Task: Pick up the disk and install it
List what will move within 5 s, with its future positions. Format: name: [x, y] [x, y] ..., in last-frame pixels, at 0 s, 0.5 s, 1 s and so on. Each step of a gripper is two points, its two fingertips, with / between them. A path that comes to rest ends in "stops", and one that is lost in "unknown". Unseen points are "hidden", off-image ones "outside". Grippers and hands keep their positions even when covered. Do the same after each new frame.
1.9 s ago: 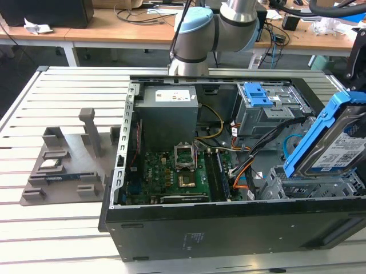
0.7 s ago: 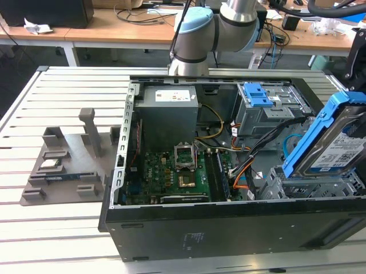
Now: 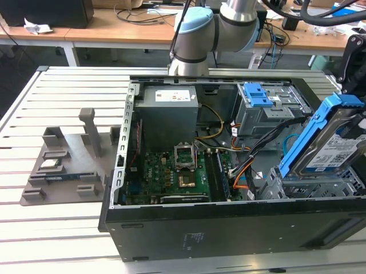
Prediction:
hard disk in blue caddy: [333, 138] [329, 141] [325, 145] [323, 149] [320, 153] [318, 157] [315, 161] [310, 167] [306, 174] [301, 180] [297, 187]
black Robotiq gripper: [347, 136]/[344, 132] [342, 140]/[339, 136] [338, 143]/[335, 139] [335, 148]/[331, 144] [331, 152]/[328, 148] [327, 157]/[324, 153] [324, 162]/[321, 157] [323, 160]/[319, 155] [322, 159]/[317, 153] [321, 158]/[316, 150] [320, 157]/[314, 148]

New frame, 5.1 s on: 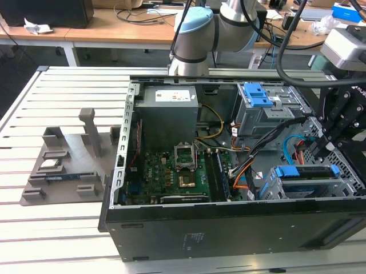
black Robotiq gripper: [320, 157]/[313, 148] [321, 156]/[315, 148] [321, 140]/[316, 134] [319, 134]/[315, 130] [317, 136]/[313, 132] [317, 138]/[311, 132] [317, 141]/[309, 133] [316, 143]/[307, 134] [315, 143]/[308, 136] [313, 144]/[308, 138] [312, 144]/[308, 140]

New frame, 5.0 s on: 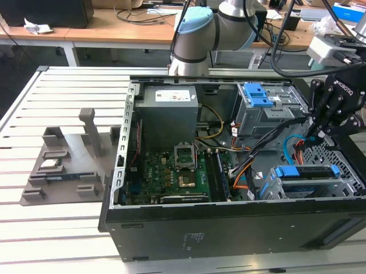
red and orange power cable: [299, 152] [302, 154] [304, 156] [306, 157] [306, 156] [307, 157] stops
black Robotiq gripper: [312, 144]/[308, 140] [315, 151]/[312, 147] [318, 157]/[315, 153] [320, 161]/[317, 157] [320, 162]/[316, 158] [321, 163]/[317, 159] [321, 164]/[317, 160] [321, 166]/[317, 162] [321, 168]/[317, 164] [321, 169]/[317, 165] [323, 165]/[319, 161]

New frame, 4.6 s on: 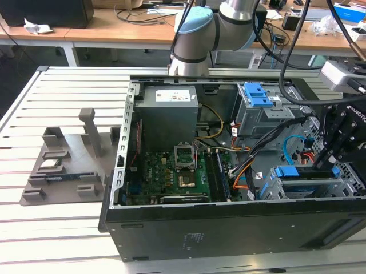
black Robotiq gripper: [321, 170]/[317, 166] [324, 164]/[320, 160] [327, 158]/[323, 154] [329, 153]/[325, 148] [332, 148]/[328, 143] [333, 145]/[329, 141] [336, 147]/[328, 138] [336, 149]/[325, 135] [328, 148]/[319, 137] [320, 147]/[312, 138] [311, 147]/[306, 140]

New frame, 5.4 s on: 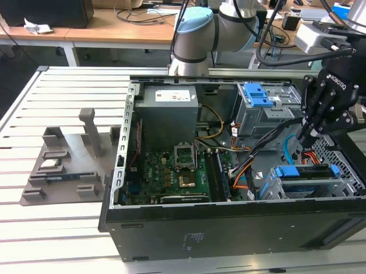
blue SATA data cable: [292, 146] [293, 148] [293, 151] stops
black Robotiq gripper: [305, 146]/[301, 141] [305, 154]/[302, 150] [306, 163]/[303, 158] [307, 164]/[303, 160] [307, 166]/[304, 162] stops

